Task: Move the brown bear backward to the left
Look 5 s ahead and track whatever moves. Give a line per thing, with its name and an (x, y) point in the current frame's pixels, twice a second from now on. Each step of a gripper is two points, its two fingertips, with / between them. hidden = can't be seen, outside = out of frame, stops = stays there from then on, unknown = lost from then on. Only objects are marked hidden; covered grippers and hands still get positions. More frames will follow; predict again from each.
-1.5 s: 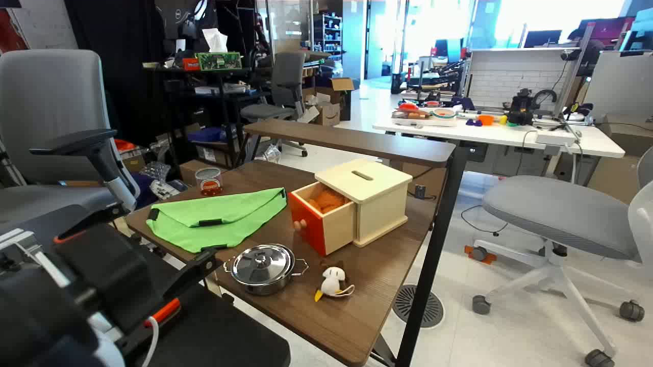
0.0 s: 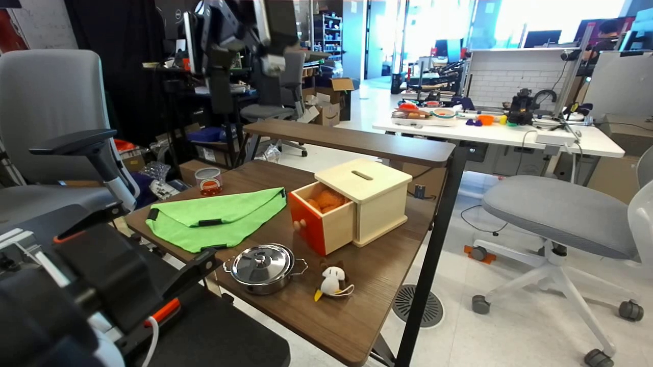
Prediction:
small brown and white plush toy: (333, 281) (333, 281) (333, 281) (333, 281) (333, 282) (336, 283) (345, 279) (347, 235) (304, 172) (261, 109) (258, 122)
gripper: (271, 104)/(226, 112) (330, 210)/(299, 186) (339, 258)/(322, 224) (346, 299)/(334, 260) (335, 310)/(330, 270) (337, 306)/(336, 280) (346, 298)/(346, 289) (352, 248)/(349, 242) (313, 136)/(309, 135) (266, 109)/(262, 108) (262, 134)/(257, 133)

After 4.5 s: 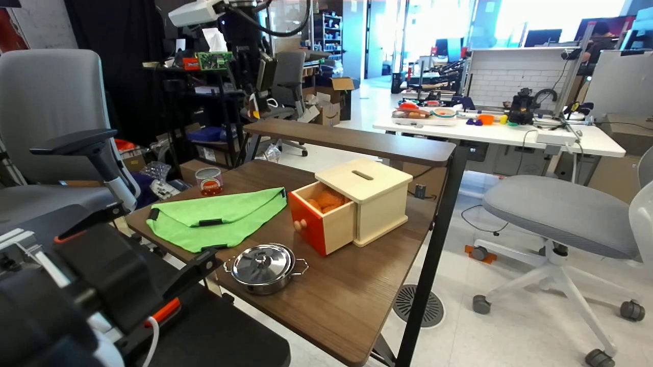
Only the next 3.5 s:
small brown and white plush toy: (258, 105) (258, 124) (258, 142) (265, 157) (274, 167) (278, 175) (282, 182) (283, 182)
gripper: (265, 110)/(260, 109) (262, 135)/(257, 135) (260, 152)/(255, 151) (268, 164)/(264, 163) (279, 171)/(275, 170) (284, 181)/(280, 180) (291, 181)/(279, 178) (307, 153)/(288, 150)

